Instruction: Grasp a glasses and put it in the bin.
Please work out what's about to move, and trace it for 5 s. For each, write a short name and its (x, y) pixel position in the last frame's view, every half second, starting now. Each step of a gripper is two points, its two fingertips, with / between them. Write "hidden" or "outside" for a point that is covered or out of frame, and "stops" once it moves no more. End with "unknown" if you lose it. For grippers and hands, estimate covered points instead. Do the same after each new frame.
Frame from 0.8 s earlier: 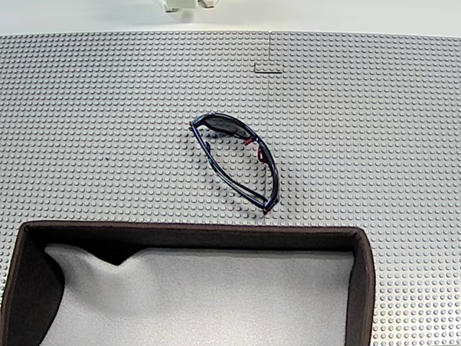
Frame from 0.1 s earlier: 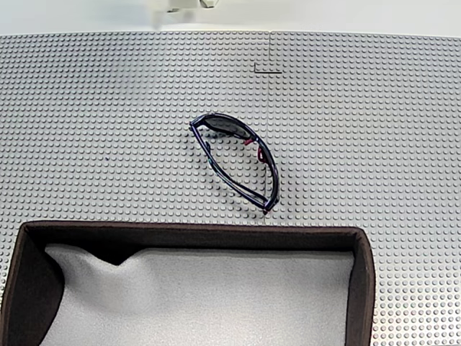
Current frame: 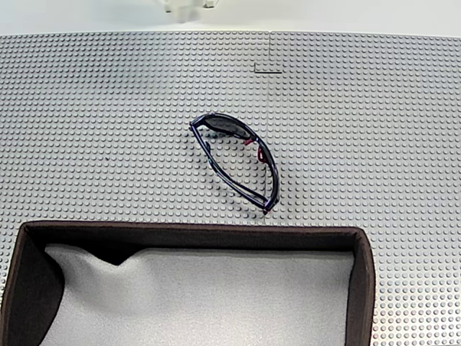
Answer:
black sunglasses with pink accents: (237, 160) (237, 160) (237, 160) (236, 164) (240, 159) (228, 180) (216, 202) (204, 223) (192, 261) (181, 298) (171, 328)
white robot gripper: outside outside (239, 109)/(231, 84) (224, 142)/(220, 120) (218, 132)/(217, 123) (199, 154)/(197, 150) (179, 176)/(176, 178) (159, 198)/(156, 205) (163, 173)/(157, 178) (166, 148)/(157, 151) (169, 128)/(158, 130)

